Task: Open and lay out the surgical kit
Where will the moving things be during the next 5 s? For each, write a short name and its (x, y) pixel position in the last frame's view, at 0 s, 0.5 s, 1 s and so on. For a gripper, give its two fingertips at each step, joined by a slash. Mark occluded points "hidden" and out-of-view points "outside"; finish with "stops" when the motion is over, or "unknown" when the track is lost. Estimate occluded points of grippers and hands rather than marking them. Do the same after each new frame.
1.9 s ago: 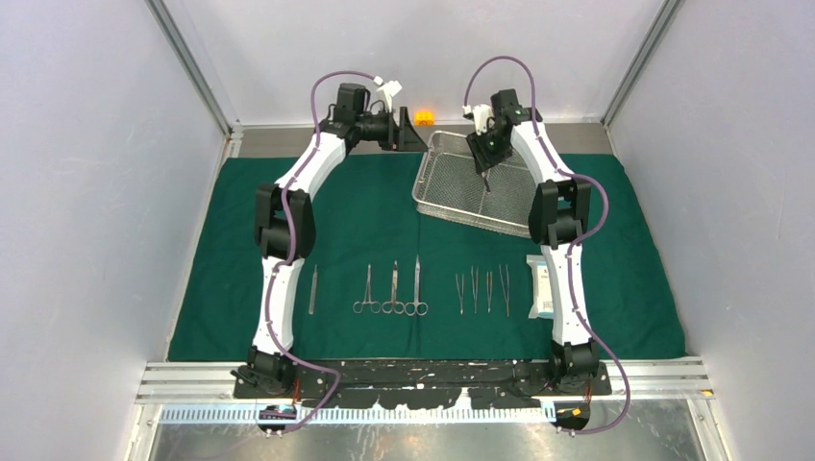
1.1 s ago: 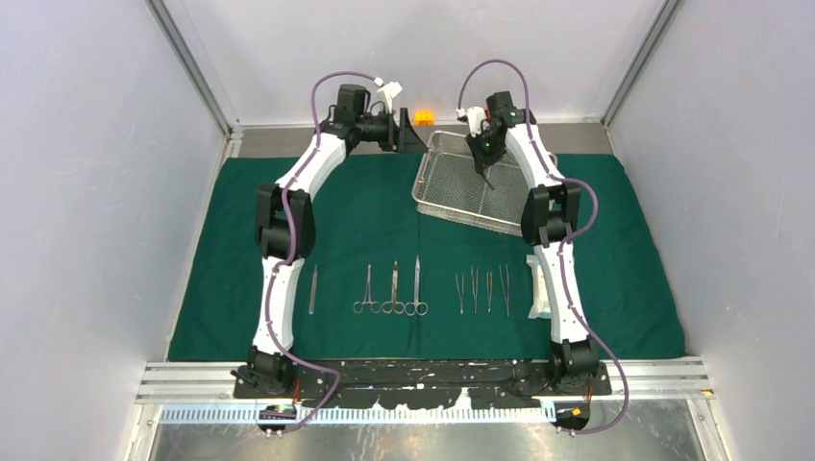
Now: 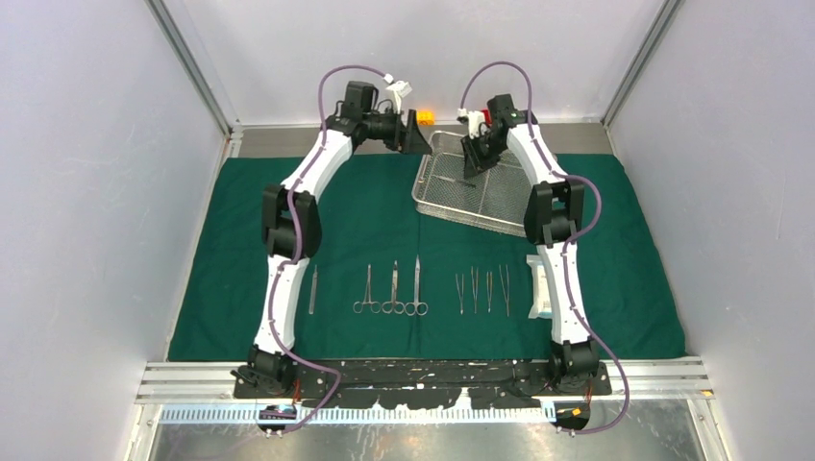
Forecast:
wire mesh tray: (484, 183) (484, 184) (484, 185) (467, 180) (448, 175) (429, 179) (416, 183) (415, 183) (416, 183) (413, 183) (407, 182)
slim metal scalpel handle: (455, 181) (455, 181) (456, 182) (438, 182) (416, 181) (400, 184) (388, 187) (386, 188) (387, 188) (383, 189) (377, 190)
robot's left gripper: (421, 145)/(433, 151) (450, 153)/(459, 175) (449, 159)/(454, 172) (433, 157)/(437, 168) (399, 171)/(401, 179) (377, 178)/(378, 189) (369, 175)/(369, 190) (377, 176)/(376, 190) (379, 184)/(378, 190) (378, 192)/(377, 193) (365, 192)/(366, 193)
robot's right gripper: (466, 177)/(471, 175) (492, 159)/(498, 158) (492, 171)/(497, 170) (492, 172)/(497, 172) (493, 179)/(498, 179) (471, 204)/(475, 202) (453, 220)/(455, 219) stops

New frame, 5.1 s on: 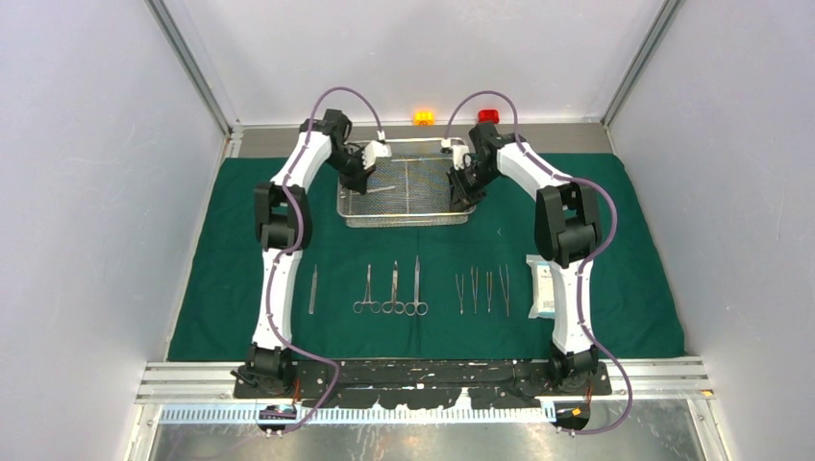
slim metal scalpel handle: (376, 190) (372, 190) (371, 191) (371, 190) (374, 187) (376, 185) (383, 178) (391, 173) stops
robot's left gripper: (364, 191)/(364, 192) (364, 180)/(364, 181) (357, 188)/(359, 196) (350, 189)/(349, 196) (347, 194)/(346, 199) (347, 195)/(347, 196) (367, 177)/(367, 178) (378, 171)/(378, 171) stops

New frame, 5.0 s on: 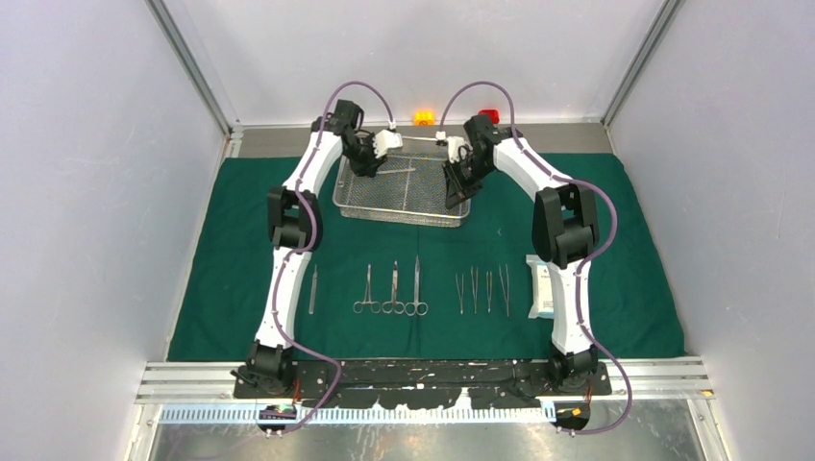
robot's left gripper: (375, 169)/(376, 176) (376, 176)/(376, 177) (377, 177)/(377, 178) (379, 181)/(379, 181) (381, 181)/(381, 181) (386, 184)/(386, 184) (385, 178)/(385, 178) stops
robot's right gripper: (447, 207)/(448, 207) (437, 183)/(438, 183) (425, 179)/(426, 179) (418, 177)/(419, 177) (416, 177)/(416, 177) (417, 177)/(417, 177) (421, 177)/(423, 177) (422, 174)/(426, 172) (415, 175)/(421, 170) (410, 168)/(418, 159) (418, 173)/(426, 161)

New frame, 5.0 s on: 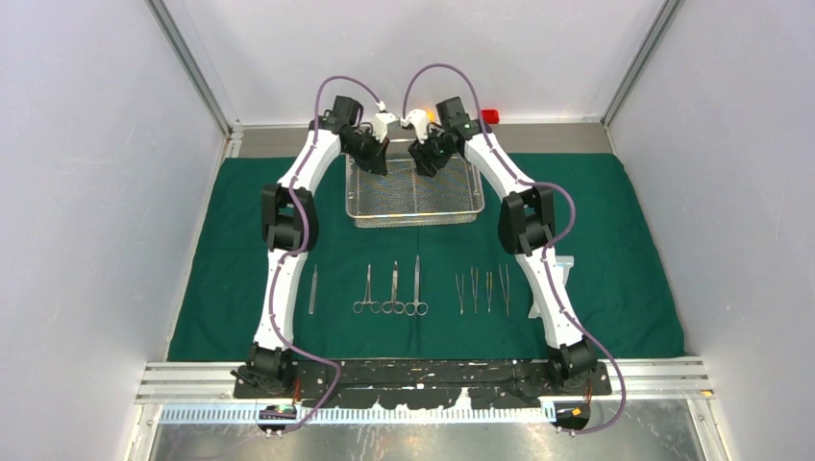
robot's left gripper: (386, 172)/(387, 172) (386, 173)/(386, 173) (386, 172)/(386, 173) (386, 173)/(387, 173) (388, 173)/(388, 174) (389, 175)/(389, 175) (390, 175)/(390, 176) (391, 177)/(392, 177) (392, 178)/(393, 178) (391, 184)/(395, 187) (394, 185)/(399, 190)
robot's right gripper: (418, 174)/(427, 161) (424, 166)/(432, 152) (415, 157)/(429, 150) (411, 159)/(422, 166) (405, 165)/(413, 174) (403, 165)/(410, 174) (402, 167)/(410, 175) (402, 167)/(409, 175) (402, 170)/(410, 177) (412, 175)/(420, 182) (418, 175)/(427, 182)

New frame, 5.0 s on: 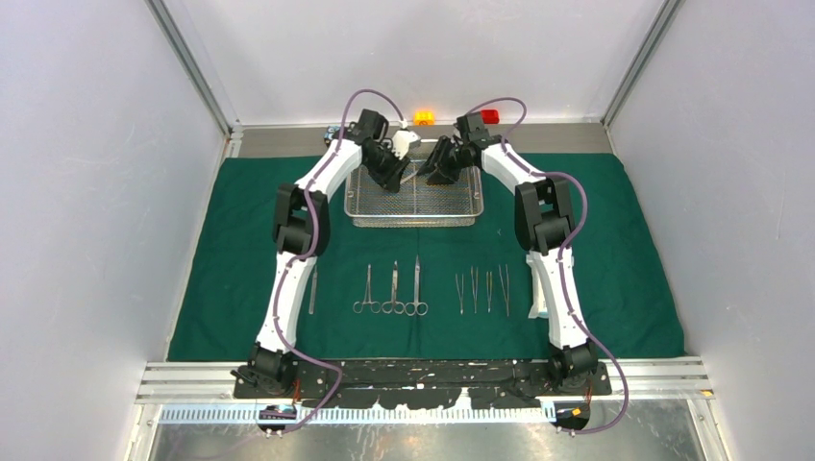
robot's right gripper: (418, 175)/(427, 182) (419, 175)/(427, 182) (419, 175)/(427, 182) (418, 175)/(427, 182) (414, 174)/(423, 181) (411, 174)/(420, 182) (407, 174)/(415, 182) (406, 177)/(414, 184) (406, 181)/(413, 189) (405, 182)/(411, 188) (406, 186)/(406, 186)

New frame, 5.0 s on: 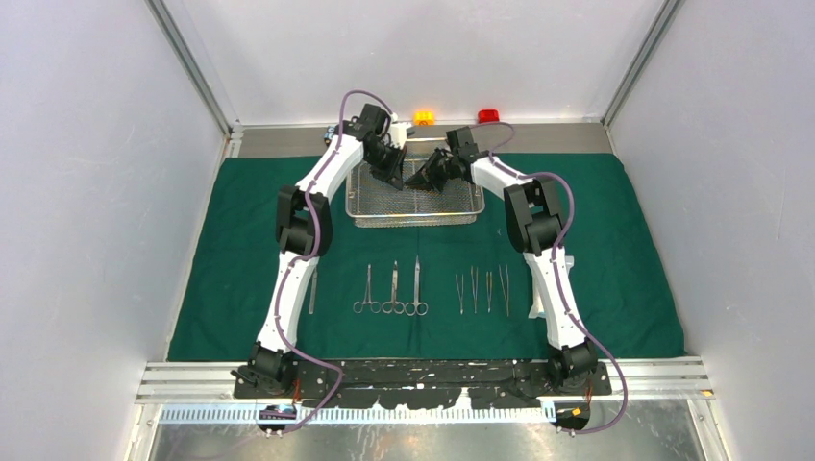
slim metal scalpel handle: (415, 181) (414, 181) (411, 164) (412, 164) (409, 172) (408, 173) (405, 172) (398, 168) (387, 170) (382, 180) (383, 172)
robot's left gripper: (402, 188)/(402, 188) (397, 186)/(400, 187) (374, 144)/(391, 150) (379, 143)/(395, 138) (396, 150)/(406, 142) (406, 152)/(409, 148) (413, 152)/(413, 151) (401, 148)/(401, 148) (371, 144)/(371, 143) (369, 163)/(369, 163) (368, 155)/(368, 155)
robot's right gripper: (406, 186)/(406, 186) (407, 186)/(407, 186) (407, 168)/(407, 168) (408, 174)/(408, 174) (406, 180)/(406, 180) (404, 182)/(404, 182) (403, 182)/(403, 182) (409, 175)/(410, 176) (419, 162)/(423, 168) (397, 172)/(400, 178) (394, 180)/(396, 186)

